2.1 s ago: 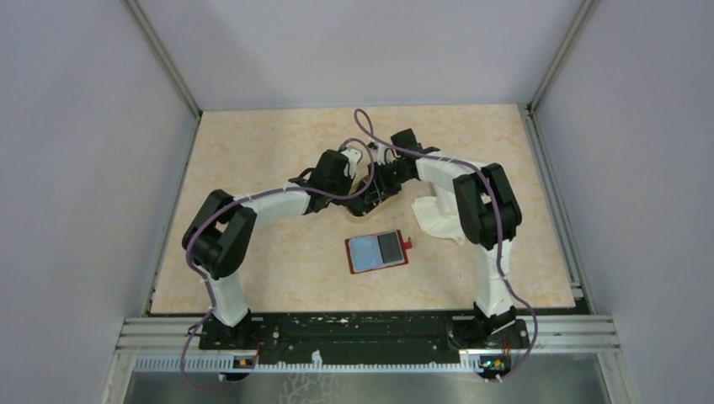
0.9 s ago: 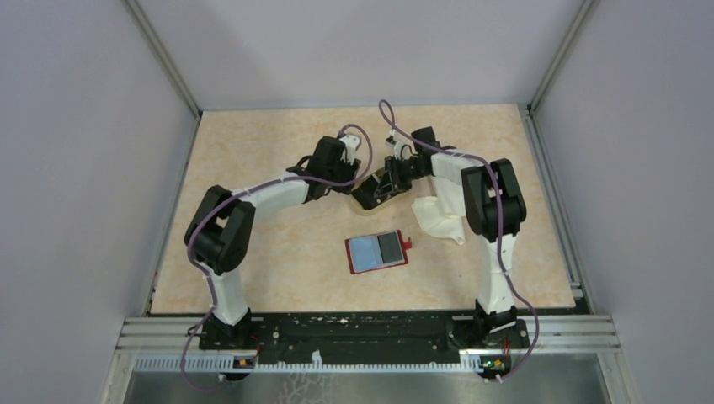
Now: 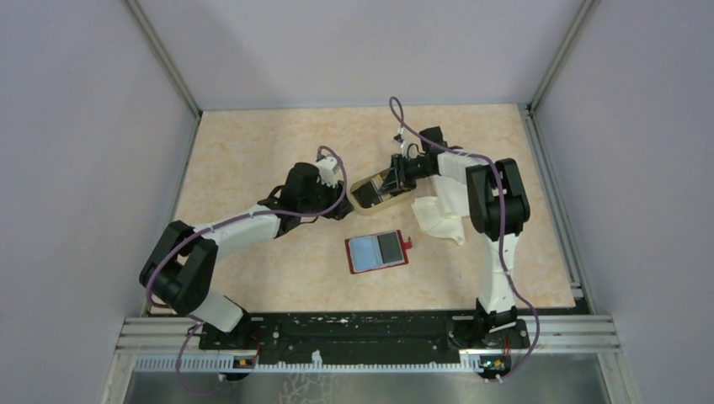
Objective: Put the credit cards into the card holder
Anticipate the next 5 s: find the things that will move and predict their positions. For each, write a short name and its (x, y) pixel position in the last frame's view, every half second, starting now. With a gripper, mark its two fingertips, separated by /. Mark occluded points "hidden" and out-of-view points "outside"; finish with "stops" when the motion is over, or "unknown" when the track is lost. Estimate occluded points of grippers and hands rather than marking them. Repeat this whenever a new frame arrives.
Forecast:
yellow credit card: (382, 183) (383, 182) (384, 173) (384, 171) (381, 193) (378, 198) (375, 203) (373, 205) (373, 210) (374, 221) (377, 229)
robot's left gripper: (341, 203)/(352, 207) (342, 203)/(353, 207) (337, 199)/(355, 206) (344, 208)/(356, 219) (357, 220)/(360, 243) (363, 223)/(369, 244) (367, 222)/(372, 237) (376, 215)/(378, 223) (377, 219)/(377, 219) (370, 235)/(370, 235) (371, 241)/(371, 241)
robot's right gripper: (379, 193)/(381, 194) (384, 191)/(385, 191) (392, 182)/(392, 182) (390, 165)/(390, 165) (390, 199)/(390, 199) (387, 201)/(387, 201) (383, 204)/(383, 204) (380, 208)/(380, 208) (381, 212)/(379, 198) (386, 222)/(384, 203) (380, 221)/(379, 217)

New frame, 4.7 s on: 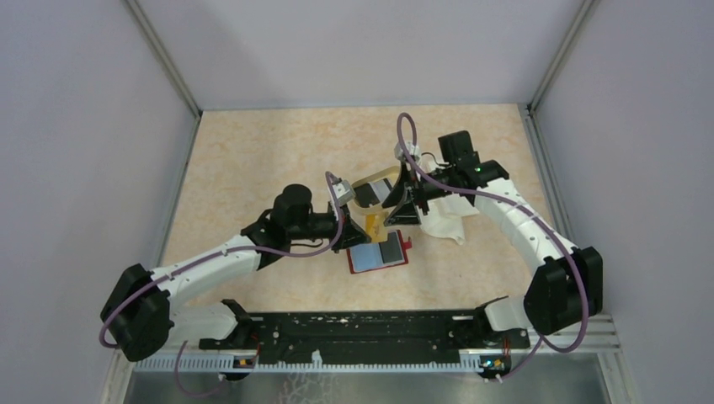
yellow credit card: (376, 228) (377, 230) (388, 238) (390, 246) (387, 245) (387, 249) (386, 249) (384, 252) stops
robot's left gripper: (371, 239)/(371, 239) (369, 238)/(370, 240) (342, 250)/(355, 262) (352, 254)/(357, 254) (357, 257)/(362, 256) (353, 258)/(358, 257) (353, 258)/(357, 257) (355, 256)/(358, 255) (356, 253)/(359, 253) stops
robot's right gripper: (383, 222)/(382, 207) (380, 221)/(380, 221) (390, 227)/(390, 227) (392, 237)/(392, 237) (390, 234)/(390, 234) (390, 239)/(390, 239) (389, 239)/(389, 239) (386, 241)/(386, 241) stops

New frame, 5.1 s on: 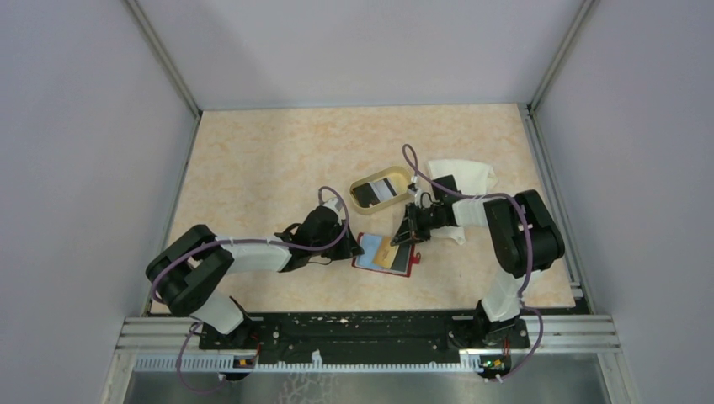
yellow credit card: (386, 253) (383, 254) (379, 256) (378, 254) hidden hidden hidden (377, 242) stops
robot's left gripper: (358, 251)/(362, 251) (360, 252)/(364, 251) (355, 253)/(360, 252) (388, 254)/(394, 255) (393, 262)/(397, 263) (383, 255)/(390, 257) (383, 258)/(391, 260) (362, 244)/(382, 254) (354, 239)/(366, 245) (356, 240)/(368, 245) (358, 246)/(369, 250)
robot's right gripper: (391, 244)/(392, 244) (385, 246)/(386, 246) (382, 245)/(385, 246) (382, 245)/(385, 246) (383, 245)/(385, 245) (382, 244)/(385, 245) (384, 241)/(391, 240) (399, 227)/(403, 213) (393, 277)/(391, 271) (393, 288)/(391, 284) (402, 277)/(400, 274)

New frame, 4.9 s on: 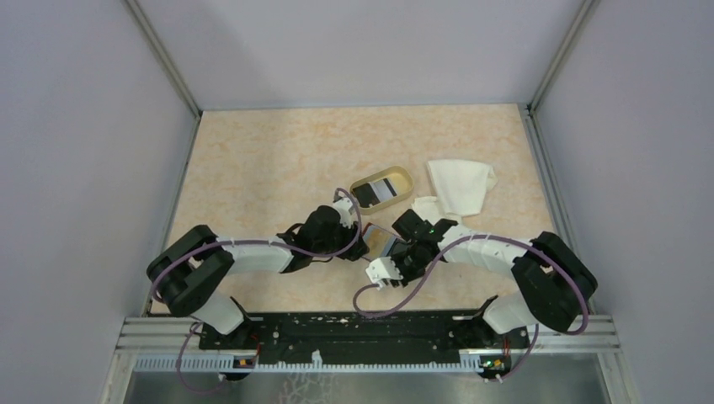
robot's left gripper: (357, 244)/(368, 249) (360, 248)/(371, 252) (363, 247)/(373, 250) (367, 245)/(378, 248) (364, 245)/(377, 247) (368, 247)/(379, 249) (373, 247)/(381, 248) (381, 244)/(387, 245) (384, 247)/(393, 249) (389, 249)/(398, 251) (390, 248)/(399, 251)
robot's right gripper: (399, 281)/(397, 278) (395, 267)/(394, 262) (393, 245)/(393, 244) (398, 248)/(398, 247) (397, 248)/(398, 247) (396, 248)/(397, 247) (396, 249)/(397, 249) (400, 247)/(400, 246) (397, 241)/(401, 237) stops

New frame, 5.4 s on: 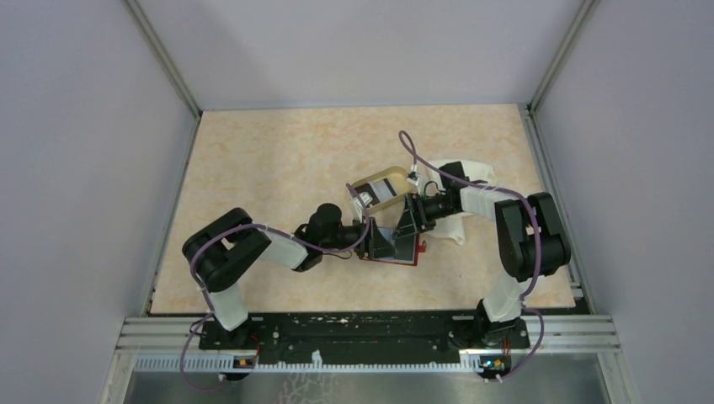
robot's left gripper: (392, 250)/(399, 253) (393, 250)/(400, 252) (392, 248)/(400, 251) (376, 238)/(385, 244) (375, 242)/(381, 247) (418, 259)/(421, 262) (413, 246)/(420, 248) (402, 243)/(410, 245) (392, 239)/(401, 242) (385, 241)/(394, 244) (373, 239)/(384, 242)
robot's right gripper: (393, 236)/(401, 235) (393, 233)/(402, 232) (396, 233)/(404, 233) (398, 235)/(407, 234) (398, 236)/(408, 234) (399, 236)/(408, 234) (400, 235)/(408, 233) (399, 235)/(408, 233) (401, 233)/(410, 231) (409, 224)/(411, 223) (392, 241)/(392, 241)

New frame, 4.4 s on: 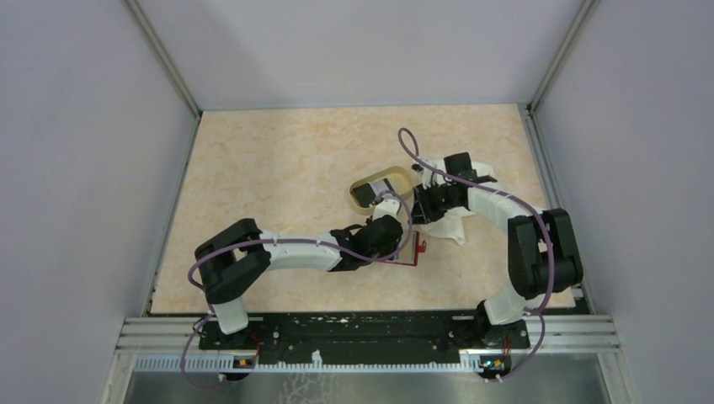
robot's left gripper: (386, 241)/(395, 244) (377, 239)/(386, 242) (334, 232)/(359, 238) (326, 226)/(347, 230) (337, 220)/(349, 222) stops
robot's right gripper: (409, 222)/(412, 221) (396, 240)/(397, 240) (369, 223)/(371, 222) (370, 178)/(378, 172) (370, 195)/(378, 193) (360, 195)/(366, 194) (357, 196)/(361, 196) (354, 202)/(359, 202) (355, 200)/(360, 201) (362, 195)/(366, 196) (369, 196)/(369, 196)

